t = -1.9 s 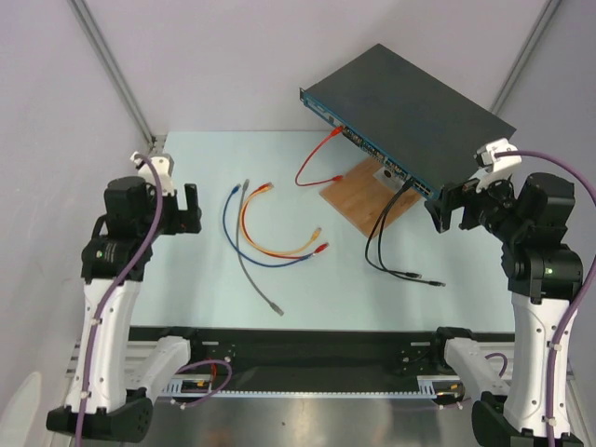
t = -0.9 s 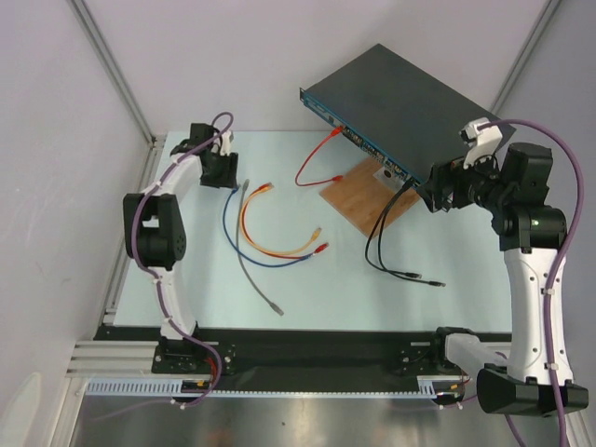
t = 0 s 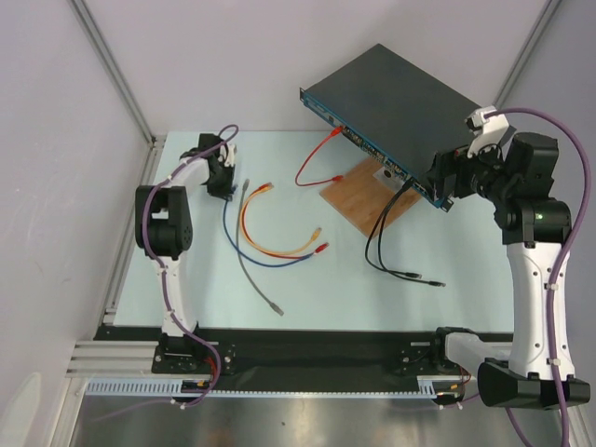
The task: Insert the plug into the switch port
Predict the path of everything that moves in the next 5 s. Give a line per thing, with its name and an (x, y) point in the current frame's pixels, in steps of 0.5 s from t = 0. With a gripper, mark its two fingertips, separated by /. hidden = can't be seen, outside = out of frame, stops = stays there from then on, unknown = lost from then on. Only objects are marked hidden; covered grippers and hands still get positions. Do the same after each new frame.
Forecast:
blue ethernet cable: (243, 255) (237, 234) (259, 227) (288, 260) (300, 259) (310, 237) (307, 248) (305, 253) (304, 254) (300, 249) (299, 249)
robot's left gripper: (231, 200)/(231, 200) (228, 165)/(228, 165) (247, 150)/(247, 150) (282, 167)/(282, 167) (287, 168)/(287, 168) (284, 167)/(287, 169) (280, 157)/(290, 165) (294, 160)/(305, 170) (300, 158)/(310, 166) (310, 163)/(310, 163) (323, 187)/(323, 187)
robot's right gripper: (421, 176)/(456, 165) (419, 174)/(454, 161) (376, 179)/(400, 158) (286, 210)/(297, 184) (271, 200)/(276, 189) (298, 180)/(298, 180) (298, 182)/(298, 182) (294, 189)/(294, 189) (292, 191)/(292, 191) (292, 190)/(297, 187) (359, 161)/(375, 155)

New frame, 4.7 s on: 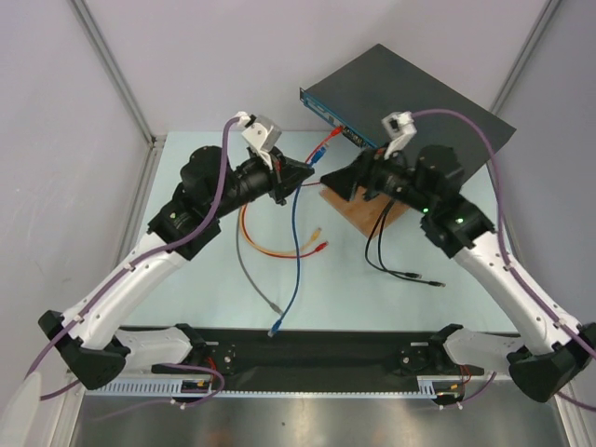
blue ethernet cable: (296, 241) (301, 256) (305, 267) (308, 267) (314, 263) (311, 264) (307, 262) (304, 258) (325, 281) (356, 297) (376, 289)
robot's left gripper: (313, 169)/(313, 169) (330, 195)/(330, 195) (333, 199)/(333, 199) (333, 198)/(333, 199) (330, 187)/(336, 196) (328, 183)/(336, 195) (329, 185)/(336, 195) (336, 191)/(336, 191) (368, 219)/(368, 219) (397, 220)/(397, 220) (408, 214)/(408, 214)
robot's right gripper: (322, 177)/(340, 171) (346, 170)/(358, 164) (339, 175)/(351, 171) (342, 176)/(343, 176) (346, 177)/(346, 177) (344, 175)/(345, 175) (345, 173)/(345, 173) (348, 174)/(349, 174) (407, 132)/(424, 144) (473, 148)/(494, 167) (468, 170)/(481, 190)

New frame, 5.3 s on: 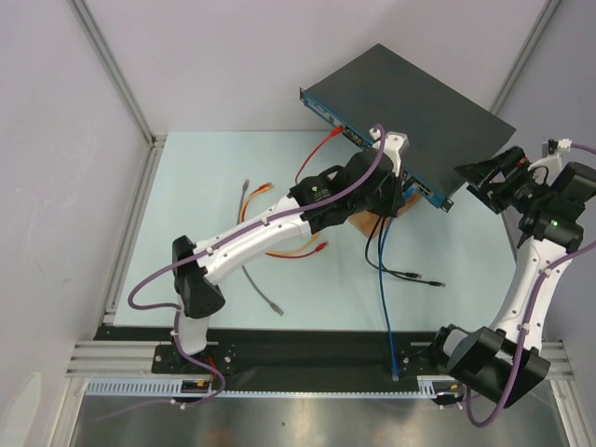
robot's right gripper: (457, 168)/(470, 186) (451, 167)/(462, 184) (451, 176)/(462, 193) (442, 175)/(451, 189) stops

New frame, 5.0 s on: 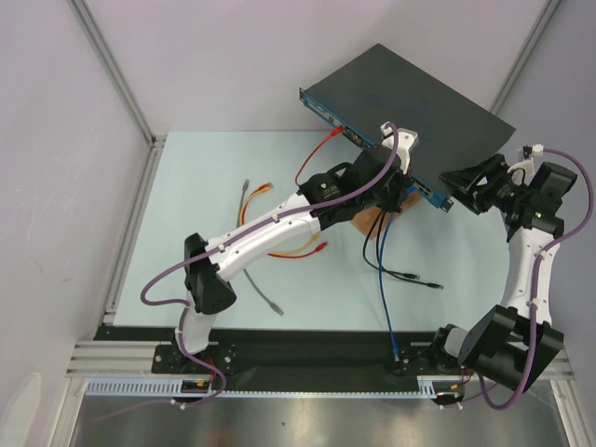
robot's left gripper: (406, 195)/(406, 195) (405, 195)/(405, 195) (406, 195)/(406, 195) (408, 194)/(408, 194) (409, 195)/(409, 195) (408, 195)/(408, 195) (405, 185)/(414, 190) (389, 171)/(401, 179) (397, 205)/(407, 213) (396, 198)/(406, 206) (394, 201)/(404, 209)
robot's right gripper: (443, 176)/(449, 190) (443, 176)/(449, 190) (443, 175)/(449, 189) (443, 174)/(448, 188) (442, 174)/(448, 187) (443, 174)/(449, 188) (445, 176)/(451, 190) (445, 180)/(452, 193) (441, 182)/(449, 194) (435, 185)/(445, 198) (427, 194)/(433, 205)

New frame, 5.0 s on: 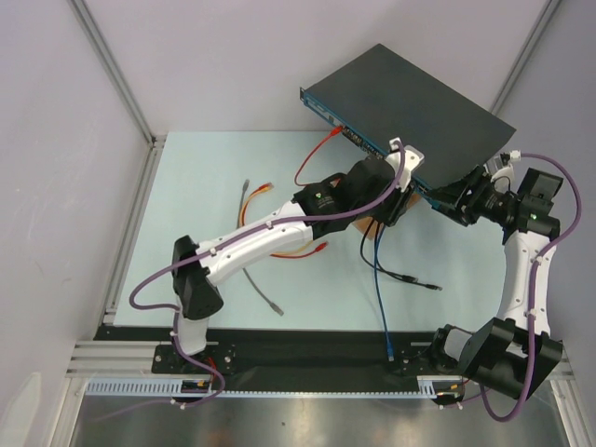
grey ethernet cable: (239, 256) (239, 256) (239, 256) (239, 256) (239, 256) (239, 256) (239, 256) (239, 256) (227, 238) (212, 199) (254, 244)
robot's left gripper: (394, 201)/(404, 209) (400, 202)/(400, 202) (401, 202)/(401, 202) (393, 193)/(405, 203) (276, 157)/(296, 162) (242, 178)/(251, 179) (241, 179)/(247, 180) (238, 191)/(244, 192) (230, 184)/(230, 184) (224, 143)/(224, 143) (277, 188)/(277, 188)
robot's right gripper: (427, 194)/(433, 205) (426, 194)/(432, 205) (426, 194)/(432, 204) (432, 194)/(437, 205) (458, 185)/(472, 197) (475, 177)/(497, 187) (480, 170)/(503, 181) (464, 166)/(489, 174) (440, 156)/(466, 158) (409, 158)/(430, 150) (357, 183)/(367, 167)

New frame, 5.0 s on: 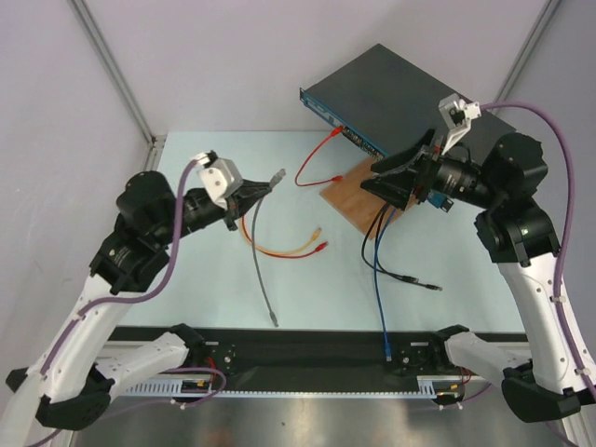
grey ethernet cable: (253, 244) (266, 250) (270, 270) (270, 278) (267, 273) (282, 239) (265, 246) (270, 246) (271, 247) (288, 266) (304, 284)
robot's left gripper: (271, 186)/(271, 186) (302, 210)/(302, 210) (318, 253)/(318, 253) (317, 260)/(317, 260) (318, 259)/(318, 261) (289, 214)/(298, 240) (303, 205)/(311, 227) (312, 212)/(316, 226) (317, 219)/(319, 224) (327, 227)/(327, 227) (374, 244)/(374, 244)
robot's right gripper: (362, 180)/(372, 165) (333, 202)/(343, 176) (334, 256)/(331, 224) (330, 261)/(327, 240) (328, 254)/(328, 253) (340, 206)/(340, 206) (329, 215)/(329, 215) (328, 217)/(328, 217) (328, 217)/(328, 217) (332, 211)/(335, 209) (445, 144)/(460, 154)

